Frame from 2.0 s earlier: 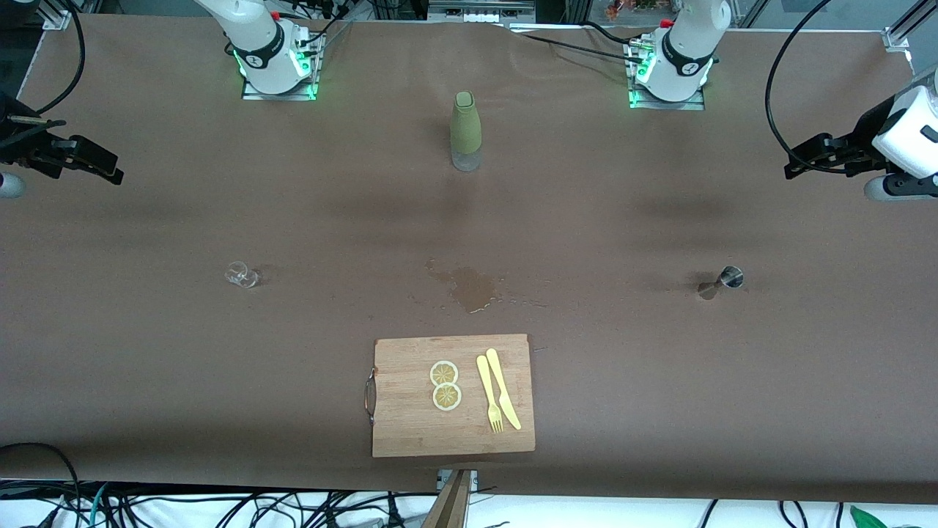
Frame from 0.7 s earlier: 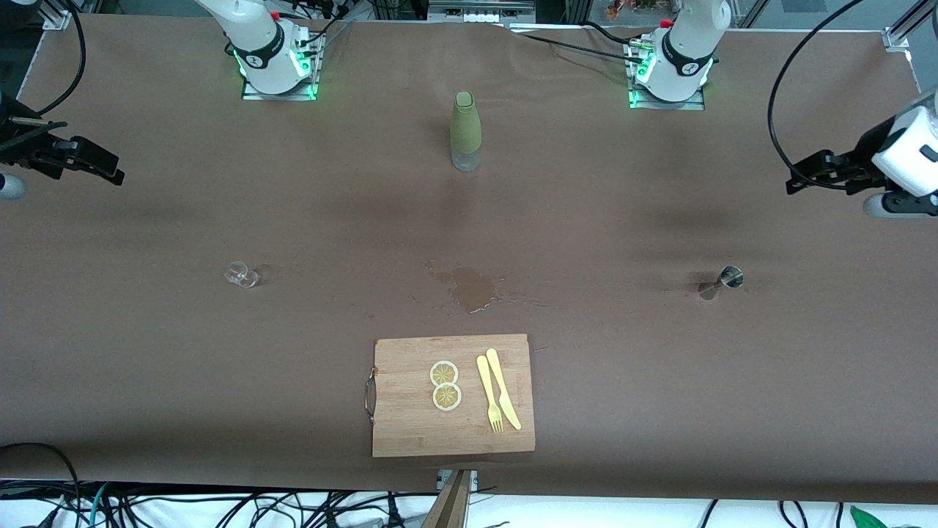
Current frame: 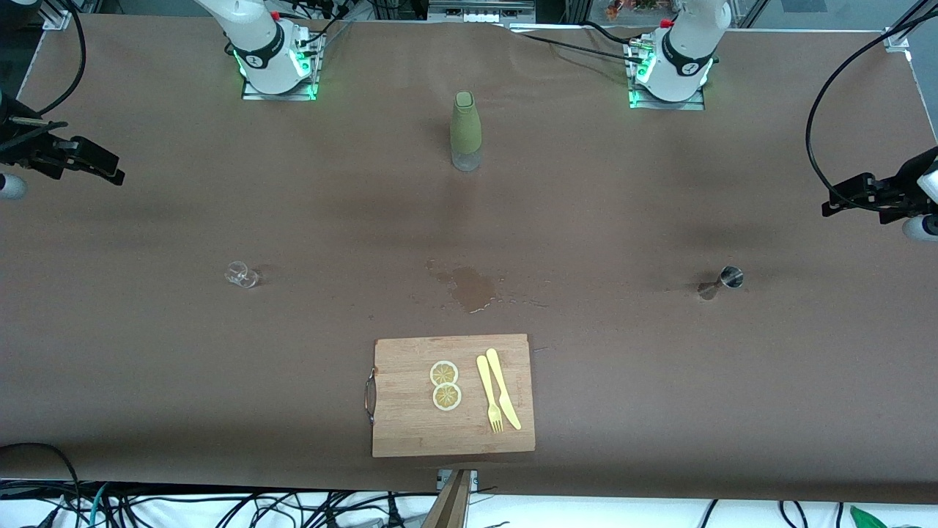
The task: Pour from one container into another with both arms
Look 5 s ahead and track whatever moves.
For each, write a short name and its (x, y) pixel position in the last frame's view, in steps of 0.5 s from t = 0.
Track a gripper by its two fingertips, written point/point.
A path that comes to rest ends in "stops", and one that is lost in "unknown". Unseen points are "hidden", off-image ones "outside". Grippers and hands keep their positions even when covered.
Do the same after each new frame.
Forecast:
robot's left gripper: (826, 211)/(879, 217) (833, 211)/(886, 215) (837, 212)/(890, 214) (848, 209)/(901, 214) (865, 220)/(920, 230) (869, 236)/(915, 260) (849, 249)/(882, 285) (787, 258)/(806, 297) (756, 264)/(772, 303) (735, 265)/(750, 303) (709, 271)/(724, 307)
robot's right gripper: (62, 174)/(118, 180) (62, 174)/(118, 180) (62, 174)/(119, 179) (63, 174)/(119, 179) (74, 173)/(130, 175) (84, 192)/(135, 168) (91, 209)/(129, 170) (116, 224)/(139, 180) (151, 249)/(158, 206) (185, 266)/(186, 224) (221, 282)/(223, 243)

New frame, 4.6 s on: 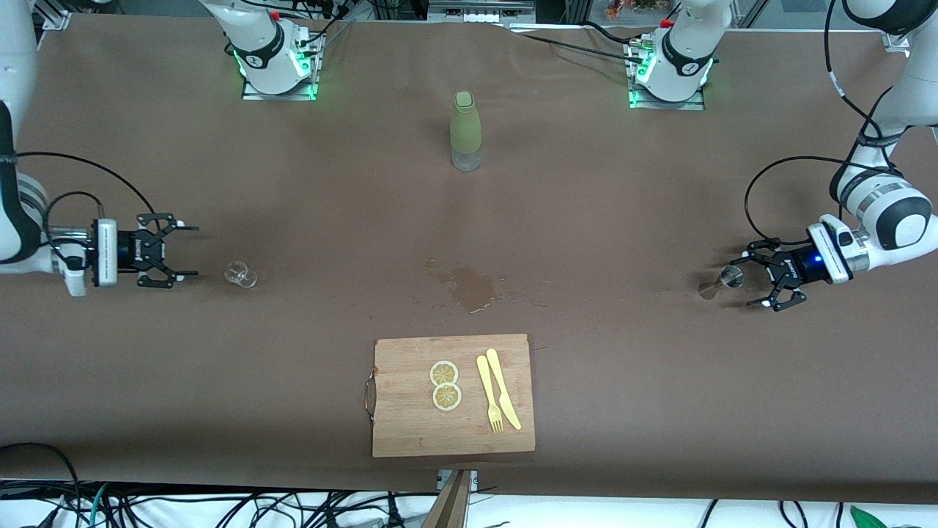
small clear glass: (242, 274) (242, 274) (242, 274) (242, 274) (241, 276) (241, 280) (245, 282) (258, 281) (280, 280) (305, 279) (322, 280)
metal jigger: (721, 283) (721, 283) (721, 283) (720, 283) (715, 282) (715, 284) (714, 290) (701, 295) (655, 294) (602, 290) (543, 279)
robot's left gripper: (731, 267)/(747, 304) (702, 272)/(718, 308) (693, 279)/(705, 308) (690, 288)/(695, 300) (690, 293)/(691, 296) (686, 292)/(688, 296) (686, 295)/(687, 299) (667, 298)/(668, 302) (632, 305)/(633, 309) (580, 301)/(580, 305) (510, 273)/(510, 277)
robot's right gripper: (199, 271)/(200, 231) (224, 283)/(226, 245) (229, 290)/(231, 253) (241, 292)/(241, 255) (246, 293)/(247, 260) (246, 291)/(246, 271) (249, 292)/(248, 272) (264, 288)/(261, 268) (292, 282)/(287, 262) (316, 283)/(311, 263) (328, 285)/(325, 265)

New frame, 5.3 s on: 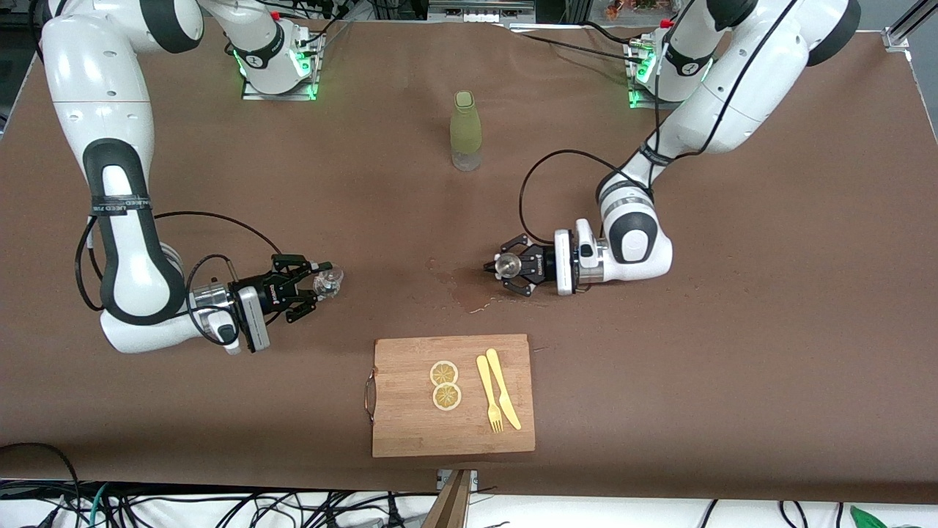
small clear glass: (328, 282) (364, 285) (387, 267) (406, 266) (424, 265) (437, 262) (448, 255) (448, 255) (444, 262) stops
metal jigger: (507, 268) (471, 269) (470, 277) (468, 279) (465, 280) (457, 280) (451, 282) stops
robot's left gripper: (482, 267)/(482, 271) (447, 267)/(447, 271) (447, 283)/(448, 286) (449, 288)/(449, 292) (447, 285)/(447, 289) (440, 284)/(440, 288) (436, 290)/(436, 293) (435, 290)/(435, 294) stops
robot's right gripper: (335, 286)/(332, 266) (368, 289)/(369, 270) (388, 266)/(393, 248) (409, 262)/(417, 247) (424, 261)/(435, 249) (437, 256)/(449, 248) (447, 246)/(461, 239) (447, 245)/(460, 239) (443, 250)/(456, 245) stops

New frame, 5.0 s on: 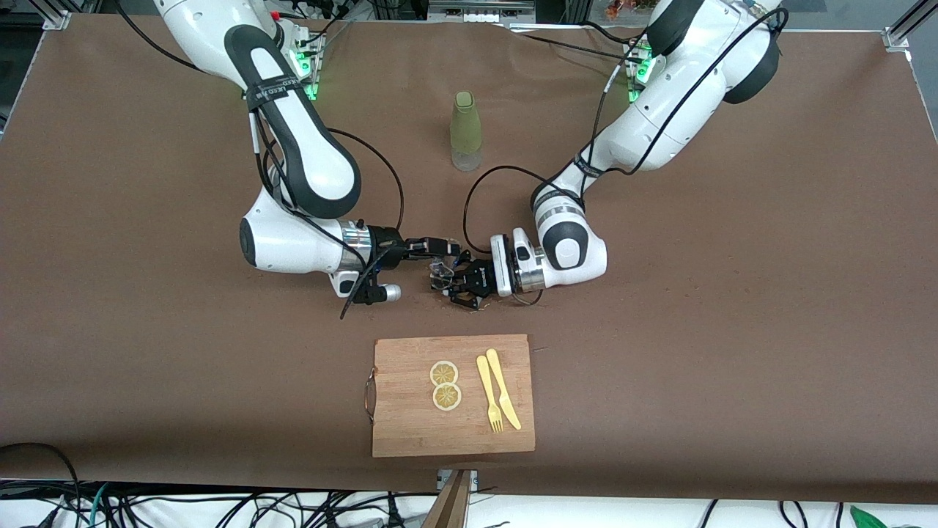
small clear glass: (441, 268) (432, 267) (389, 266) (344, 267) (293, 275) (266, 280) (252, 283) (246, 282) stops
metal jigger: (444, 280) (445, 281) (460, 297) (489, 310) (550, 317) (633, 314) (704, 301) (718, 294) (716, 290) stops
robot's left gripper: (429, 286)/(430, 290) (429, 286)/(429, 290) (431, 292)/(431, 296) (467, 319)/(468, 323) (525, 328)/(526, 332) (612, 317)/(613, 321) (683, 302)/(683, 306) (701, 296)/(702, 300) (693, 293)/(694, 297) stops
robot's right gripper: (444, 253)/(458, 250) (429, 255)/(445, 250) (404, 252)/(421, 243) (330, 271)/(341, 254) (285, 282)/(290, 262) (262, 288)/(264, 268) (252, 294)/(255, 275) (238, 302)/(243, 266) (199, 300)/(207, 261) (176, 293)/(193, 253) (181, 274)/(211, 238)

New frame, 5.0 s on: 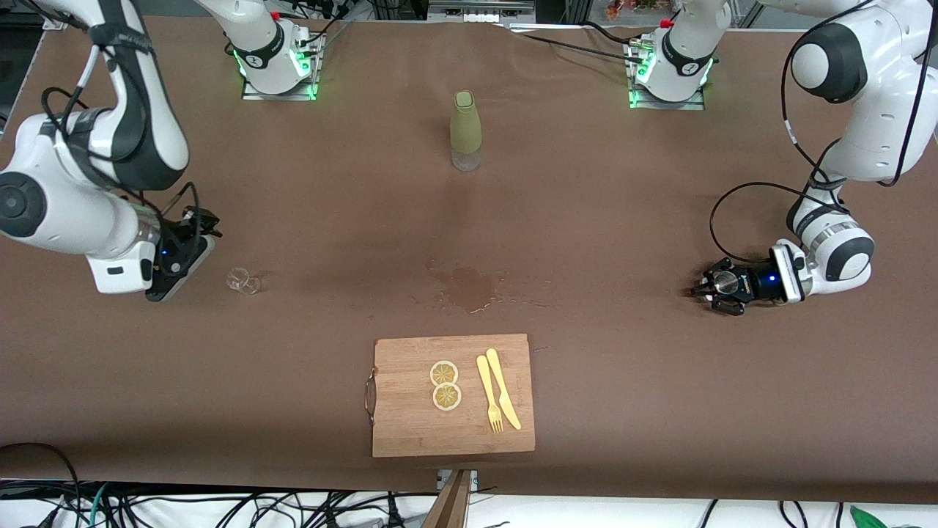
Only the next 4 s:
robot's left gripper: (690, 292)/(691, 295) (691, 287)/(695, 300) (695, 275)/(706, 312) (716, 271)/(727, 308) (771, 256)/(782, 297) (833, 249)/(852, 294) (829, 234)/(862, 273) (769, 205)/(815, 222) (806, 184)/(865, 187)
robot's right gripper: (183, 271)/(214, 236) (193, 256)/(235, 232) (180, 247)/(229, 232) (103, 208)/(159, 208) (62, 164)/(122, 172) (53, 171)/(112, 181) (55, 175)/(112, 185) stops

